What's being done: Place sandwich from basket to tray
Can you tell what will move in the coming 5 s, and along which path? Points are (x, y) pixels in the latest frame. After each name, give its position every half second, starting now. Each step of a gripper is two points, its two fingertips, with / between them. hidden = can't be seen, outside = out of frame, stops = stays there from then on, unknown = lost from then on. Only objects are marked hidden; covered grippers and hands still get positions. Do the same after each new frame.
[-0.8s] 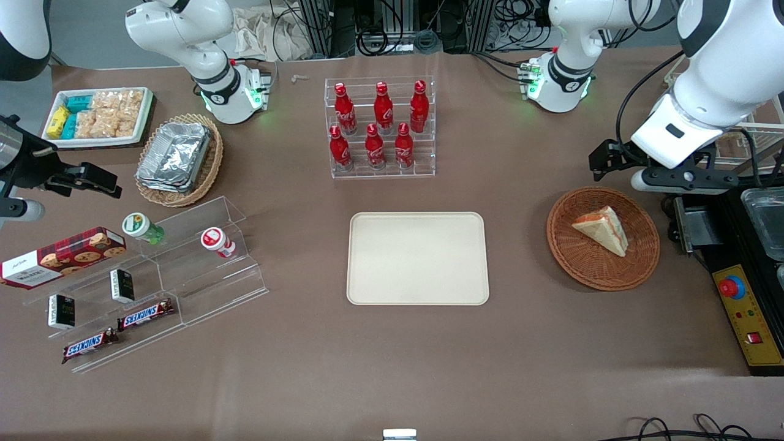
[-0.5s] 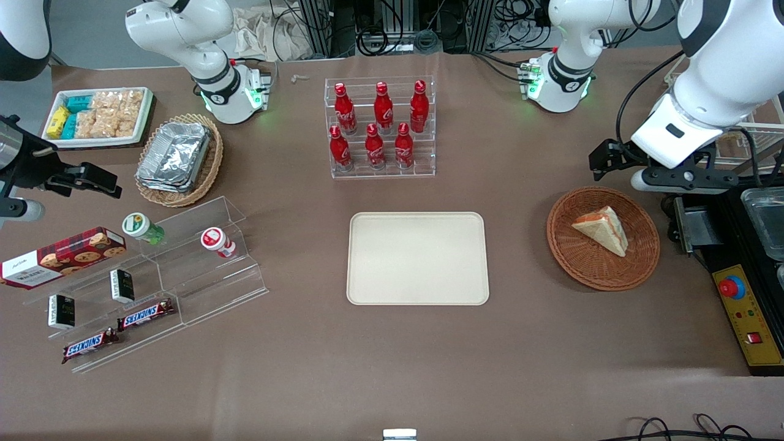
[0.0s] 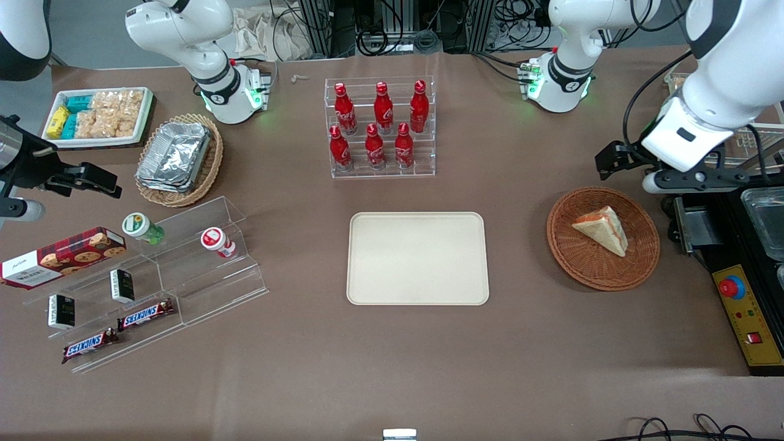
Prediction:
triangular sandwich: (603, 229) (603, 229) (603, 229) (603, 229) (603, 229) (603, 229) (603, 231) (607, 226) (602, 206) (563, 207) (522, 218)
gripper: (603, 177)/(651, 175) (638, 181)/(679, 168) (643, 190)/(672, 169) (624, 216)/(645, 191) (607, 233)/(625, 208) (598, 235)/(617, 211) (597, 235)/(611, 217) (604, 231)/(611, 222) (602, 200)/(608, 196) (553, 190)/(561, 187) (515, 198)/(523, 198)

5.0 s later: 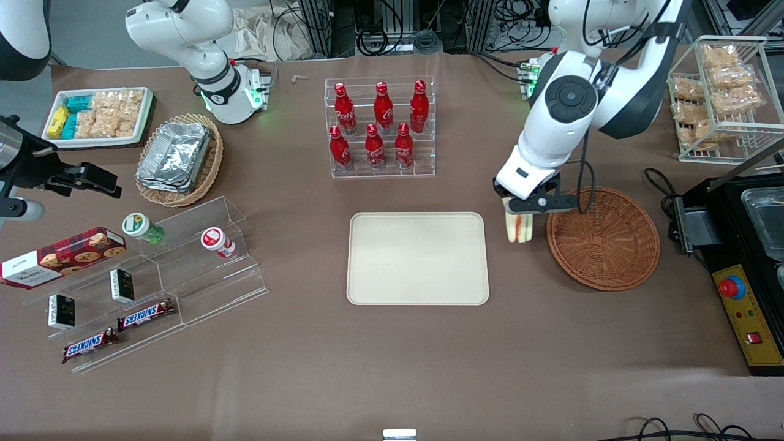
triangular sandwich: (519, 219) (497, 236) (475, 250) (469, 258) stops
gripper: (513, 200)/(521, 199) (492, 217)/(499, 217) (473, 234)/(480, 234) (469, 247)/(476, 248) (464, 250)/(473, 250) (454, 250)/(483, 252) (455, 251)/(490, 252) (480, 215)/(522, 215) (565, 191)/(612, 193) (602, 165)/(650, 166) (608, 172)/(657, 174)

